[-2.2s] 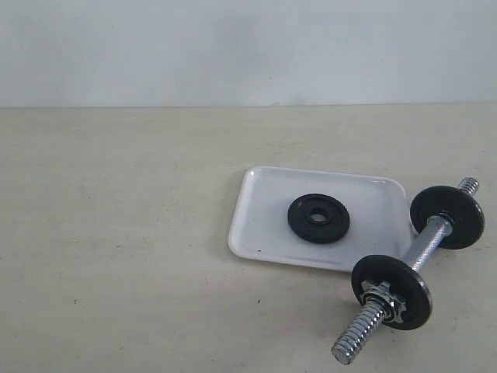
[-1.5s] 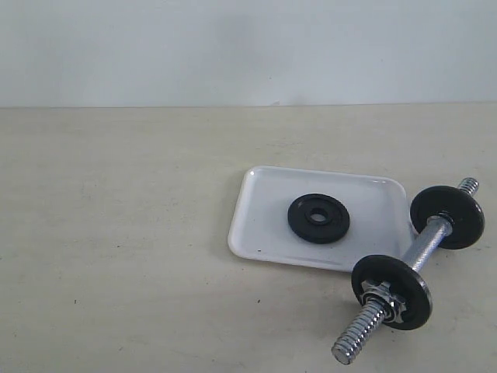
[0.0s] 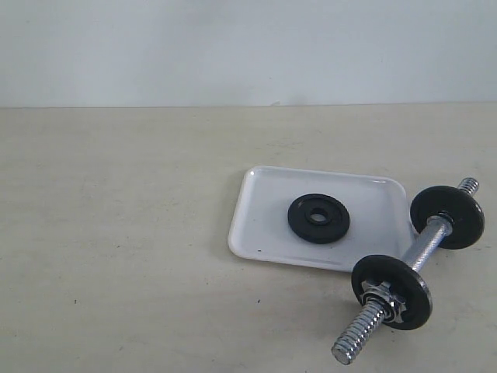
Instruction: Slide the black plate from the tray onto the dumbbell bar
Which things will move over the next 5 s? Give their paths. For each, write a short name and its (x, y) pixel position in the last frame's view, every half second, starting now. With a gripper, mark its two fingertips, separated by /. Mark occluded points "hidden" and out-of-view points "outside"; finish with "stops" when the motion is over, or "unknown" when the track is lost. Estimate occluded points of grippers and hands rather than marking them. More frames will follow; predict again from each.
chrome dumbbell with black plates: (419, 255) (419, 255) (419, 255) (419, 255) (419, 255) (419, 255) (419, 255) (419, 255) (416, 253) (404, 246) (403, 244)
robot's left gripper: outside outside outside (83, 177)/(85, 179) (141, 183)/(142, 186) (154, 161)/(156, 164) (155, 160)/(156, 163) (155, 149)/(156, 152) stops
robot's right gripper: outside outside outside (471, 257)/(471, 257) (441, 204)/(491, 211) (415, 225)/(471, 264) (411, 229)/(464, 267) (397, 230)/(443, 270) (389, 233)/(425, 263) (377, 232)/(414, 260) (386, 239)/(407, 254)

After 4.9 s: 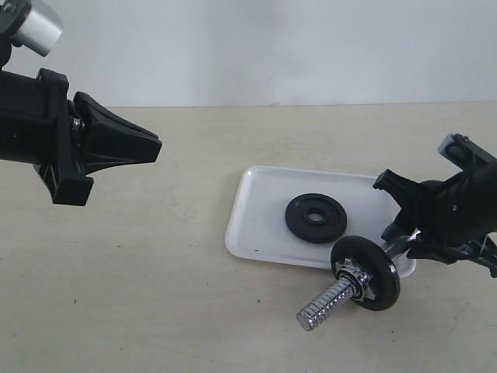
black weight plate: (316, 218) (308, 218) (301, 217) (301, 217) (301, 217) (301, 217) (299, 217) (294, 217) stops
chrome dumbbell with black plates: (401, 243) (407, 246) (427, 252) (443, 252) (439, 246) (438, 246) (438, 245) (438, 243) (438, 243) (443, 236) (446, 232)
white tray: (318, 219) (311, 219) (304, 220) (304, 220) (304, 220) (304, 220) (302, 220) (297, 219) stops
robot's right gripper: (386, 238)/(407, 255) (394, 247)/(415, 258) (417, 259)/(439, 262) (429, 257)/(448, 257) (413, 269)/(446, 269) (413, 259)/(437, 259) (417, 263)/(434, 261) (417, 263)/(433, 259) (416, 261)/(433, 258) (428, 249)/(445, 245) (432, 233)/(449, 228)

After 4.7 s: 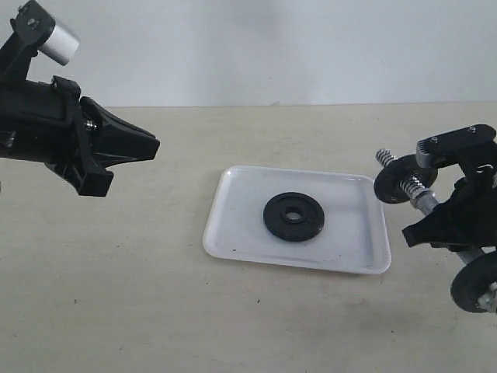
chrome dumbbell with black plates: (445, 229) (447, 233) (435, 219) (424, 213) (427, 231) (431, 243) stops
robot's left gripper: (153, 147)/(154, 149) (159, 145)/(161, 148) (178, 146)/(180, 148) (226, 179)/(227, 181) (234, 180)/(236, 184) (267, 155)/(284, 187) (264, 154)/(288, 190) (262, 159)/(280, 211) (287, 150)/(307, 208) (289, 156)/(312, 213) (256, 170)/(269, 225)
robot's right gripper: (432, 239)/(450, 234) (432, 233)/(449, 228) (433, 204)/(451, 199) (397, 204)/(413, 198) (400, 215)/(417, 207) (417, 252)/(433, 245) (411, 241)/(427, 233) stops

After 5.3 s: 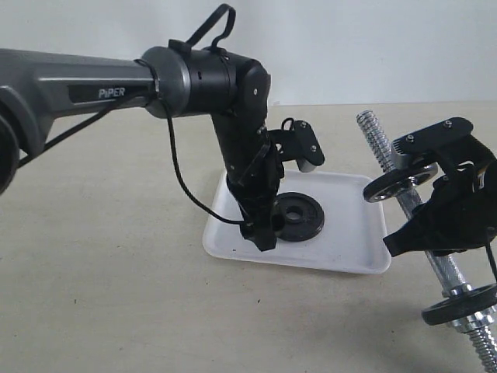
chrome dumbbell with black plates: (430, 241) (430, 241) (430, 241) (431, 241) (432, 241) (437, 240) (441, 238) stops
robot's left gripper: (257, 193)/(269, 245) (279, 181)/(291, 234) (281, 178)/(293, 234) (285, 176)/(296, 232) (286, 182)/(292, 239) (304, 182)/(313, 236) (300, 200)/(307, 252) (305, 186)/(313, 237) (293, 184)/(302, 234) (291, 185)/(303, 234) (289, 194)/(302, 242)
robot's right gripper: (411, 241)/(428, 234) (411, 241)/(428, 234) (411, 241)/(428, 235) (411, 241)/(428, 235) (422, 239)/(439, 233) (428, 238)/(446, 233) stops

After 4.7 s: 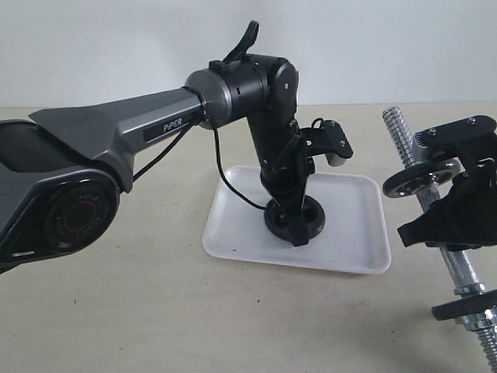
robot's left gripper: (290, 191)/(302, 240) (288, 193)/(303, 241) (292, 193)/(308, 241) (292, 193)/(308, 241) (280, 190)/(296, 239) (289, 190)/(308, 239) (295, 184)/(314, 234) (293, 185)/(314, 234) (288, 189)/(309, 238) stops

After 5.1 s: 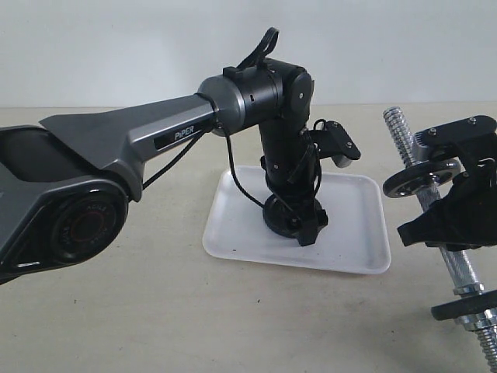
black weight plate: (293, 214) (293, 217) (294, 217) (294, 218) (294, 218) (291, 217) (284, 214) (283, 206) (286, 191) (289, 176) (280, 144)
robot's left gripper: (286, 191)/(307, 240) (288, 199)/(310, 247) (289, 199)/(311, 247) (290, 202)/(310, 244) (290, 201)/(310, 243) (289, 199)/(309, 241) (281, 190)/(299, 234) (280, 186)/(299, 229) (286, 161)/(307, 205) (289, 151)/(312, 195) (287, 133)/(311, 178)

